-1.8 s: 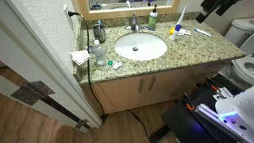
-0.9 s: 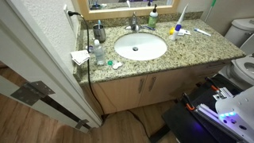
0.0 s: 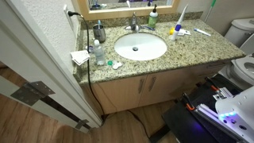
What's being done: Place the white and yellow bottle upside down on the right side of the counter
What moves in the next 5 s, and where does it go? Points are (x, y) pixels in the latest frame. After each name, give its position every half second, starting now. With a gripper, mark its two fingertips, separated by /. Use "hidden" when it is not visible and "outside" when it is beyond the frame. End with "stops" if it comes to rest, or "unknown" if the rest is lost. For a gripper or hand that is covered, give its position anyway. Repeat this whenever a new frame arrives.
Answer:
gripper: outside outside (216, 3)/outside (212, 5)/outside (201, 17)/(191, 11) (195, 20)/(187, 13) (189, 26)/(181, 20) (187, 28)/(179, 22) (186, 31)/(178, 25) (184, 33)/(177, 27) (182, 30)/(179, 23)

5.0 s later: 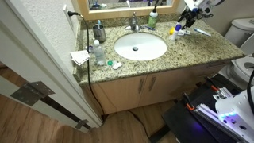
white bottle with yellow cap: (177, 32) (177, 32) (177, 32) (177, 32) (177, 33) (177, 33) (181, 31) (197, 26) (217, 21) (226, 20) (226, 23)
gripper: (182, 30)/(179, 23) (186, 31)/(183, 24) (184, 35)/(181, 28) (184, 36)/(182, 31) (183, 36)/(181, 31) (182, 35)/(181, 33) (183, 35)/(183, 33) (204, 24)/(203, 23) (228, 14)/(226, 13) (232, 14)/(229, 13) (225, 23)/(223, 21)

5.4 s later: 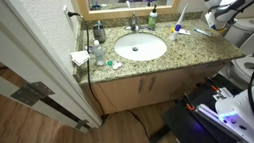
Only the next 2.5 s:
white bottle with yellow cap: (226, 25) (229, 26) (227, 27) (225, 29) (224, 31) (225, 33)
gripper: (233, 23)/(232, 21) (235, 23)/(234, 21) (233, 23)/(231, 21) (230, 23)/(229, 22) (230, 27)/(228, 26) (230, 29)/(228, 28)

